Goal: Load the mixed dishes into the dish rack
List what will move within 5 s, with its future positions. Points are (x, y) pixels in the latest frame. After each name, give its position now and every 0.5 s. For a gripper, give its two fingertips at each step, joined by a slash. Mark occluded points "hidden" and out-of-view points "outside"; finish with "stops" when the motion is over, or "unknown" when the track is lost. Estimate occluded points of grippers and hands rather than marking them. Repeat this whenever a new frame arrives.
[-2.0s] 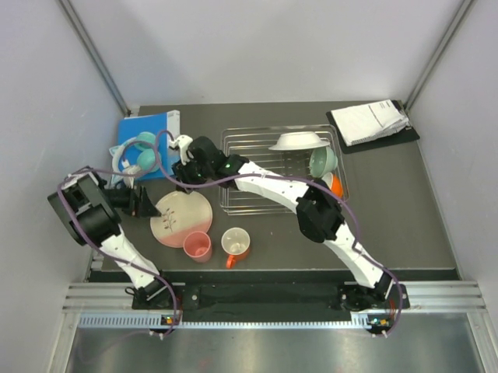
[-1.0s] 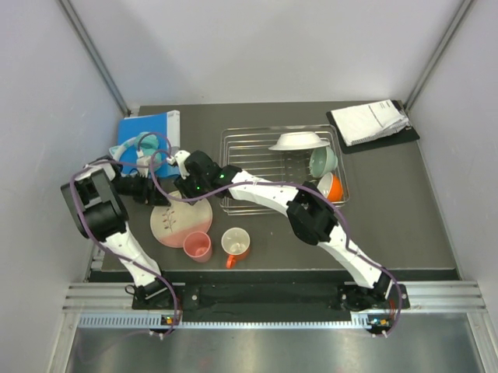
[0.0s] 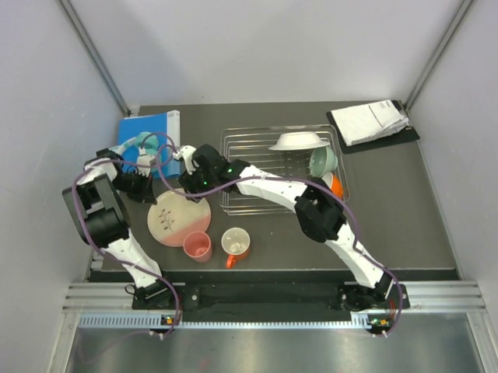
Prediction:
cream and pink plate: (179, 218) (171, 205) (174, 205) (174, 205) (175, 205) (174, 205) (175, 209) (178, 201) (185, 180) (203, 159) (255, 150)
robot's left gripper: (156, 202)/(156, 202) (152, 179)/(152, 179) (154, 181)/(154, 181) (155, 180)/(155, 180) (158, 179)/(158, 179) (153, 173)/(161, 178) (135, 154)/(158, 160) (118, 164)/(142, 164) (116, 179)/(138, 175) (125, 189)/(145, 184) (129, 190)/(148, 185)
robot's right gripper: (188, 198)/(197, 187) (184, 186)/(192, 174) (184, 191)/(191, 176) (184, 195)/(188, 182) (187, 190)/(188, 189) (187, 188)/(187, 187) (189, 194)/(189, 193) (184, 183)/(185, 181) (188, 165)/(189, 163) (202, 136)/(203, 133) (259, 134)/(260, 131)

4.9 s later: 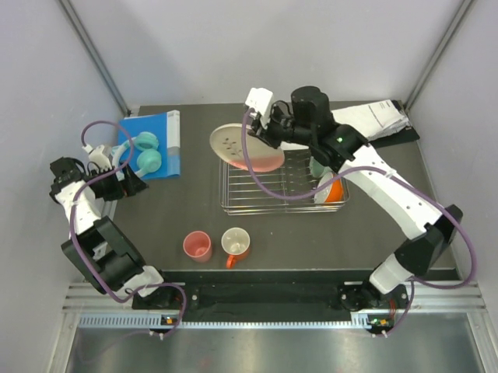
cream and pink plate: (247, 148) (287, 158) (302, 169) (303, 171) hidden (297, 180) hidden hidden hidden (296, 181) (296, 181)
robot's left gripper: (129, 191)/(148, 185) (130, 190)/(149, 185) (131, 189)/(149, 184) (131, 189)/(149, 184) (132, 189)/(150, 184) (132, 190)/(150, 185) (132, 190)/(150, 185) (129, 187)/(148, 182) (128, 186)/(148, 184) (130, 181)/(153, 182) (136, 191)/(158, 190)
robot's right gripper: (248, 130)/(249, 128) (285, 144)/(286, 141) (299, 159)/(300, 156) (298, 161)/(298, 158) (292, 166)/(293, 163) (290, 169)/(290, 166) (294, 183)/(295, 169) (295, 199)/(298, 172) (258, 191)/(278, 160) (237, 245)/(254, 219) (220, 255)/(234, 233)

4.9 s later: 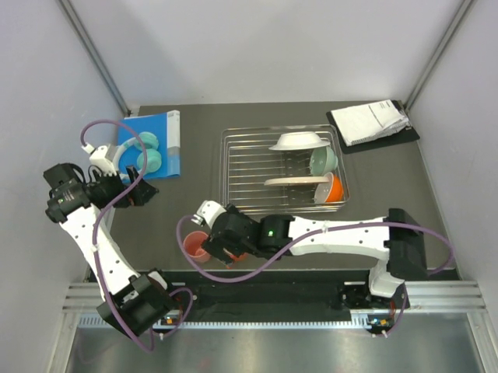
orange mug: (236, 245) (236, 245) (237, 244) (245, 222) (242, 184) (227, 165) (212, 157) (202, 151) (194, 150) (197, 151) (200, 133)
robot's left gripper: (136, 190)/(158, 189) (137, 194)/(159, 193) (138, 196)/(160, 194) (141, 161)/(152, 155) (179, 151)/(176, 141) (190, 160)/(188, 149) (194, 157)/(192, 146) (196, 156)/(193, 144) (196, 154)/(194, 146) (198, 157)/(197, 147) (194, 135)/(201, 129)
robot's right gripper: (221, 252)/(235, 229) (223, 252)/(228, 242) (225, 249)/(225, 248) (237, 216)/(238, 216) (247, 168)/(247, 167) (234, 158)/(234, 158) (220, 150)/(219, 150) (208, 145)/(208, 145) (198, 144)/(198, 144) (209, 148)/(205, 149) (256, 157)/(252, 157)

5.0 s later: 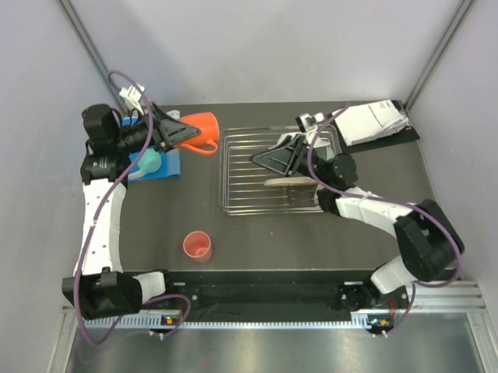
orange mug: (198, 133) (232, 143) (241, 151) (240, 163) (242, 166) (243, 163) (243, 164) (243, 164) (242, 161) stops
robot's left gripper: (193, 137)/(199, 130) (223, 146)/(242, 151) (229, 145)/(247, 153) (231, 157)/(248, 166) (233, 159)/(249, 168) (234, 157)/(251, 166) (233, 156)/(252, 168) (232, 150)/(252, 162) (229, 140)/(249, 154) (227, 135)/(248, 148) (176, 149)/(203, 162)
robot's right gripper: (253, 157)/(250, 157) (298, 166)/(300, 151) (301, 172)/(308, 161) (298, 174)/(306, 164) (297, 177)/(305, 168) (295, 184)/(304, 174) (293, 187)/(304, 174) (292, 188)/(304, 175) (291, 188)/(303, 175) (291, 189)/(303, 176) (245, 211)/(258, 195)

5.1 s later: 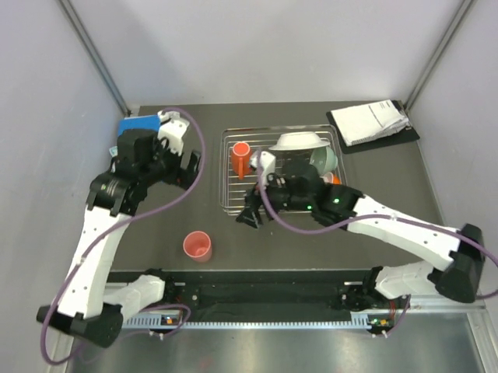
pink cup: (198, 246) (198, 246) (200, 248) (220, 216) (240, 179) (246, 160) (240, 142) (230, 134) (225, 137) (224, 137) (217, 126)
robot's left gripper: (170, 158)/(198, 171) (156, 176)/(186, 189) (149, 179)/(180, 190) (146, 156)/(179, 169) (167, 118)/(197, 131) (217, 112)/(228, 118) (218, 133)/(228, 139) (222, 139)/(231, 144) (221, 137)/(230, 141) (221, 139)/(230, 143) (203, 116)/(214, 123)
robot's right gripper: (237, 217)/(250, 201) (205, 241)/(216, 224) (203, 246)/(210, 235) (210, 237)/(210, 237) (248, 174)/(248, 173) (246, 158)/(246, 158) (237, 141)/(237, 141) (225, 136)/(225, 136) (220, 140)/(220, 140) (232, 149)/(228, 154) (258, 164)/(254, 164)

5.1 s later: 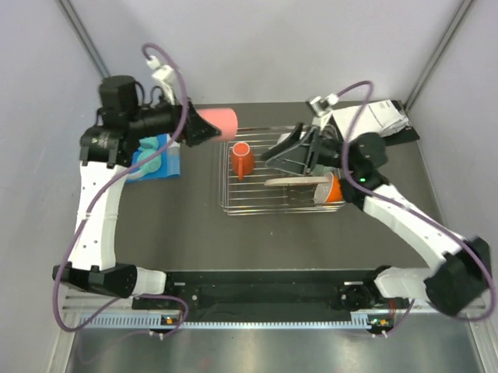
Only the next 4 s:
pink cup: (216, 124) (238, 176) (237, 187) stops
robot's left gripper: (207, 123)/(220, 131) (221, 169)/(235, 183) (228, 178)/(240, 195) (231, 183)/(243, 199) (231, 183)/(246, 202) (234, 171)/(251, 191) (228, 163)/(245, 185) (193, 137)/(220, 156) (157, 158)/(190, 168)
robot's right gripper: (265, 161)/(261, 156) (312, 156)/(319, 136) (309, 164)/(318, 151) (312, 168)/(323, 155) (310, 170)/(321, 158) (308, 171)/(319, 159) (305, 172)/(317, 160) (309, 165)/(337, 158) (320, 169)/(349, 161)

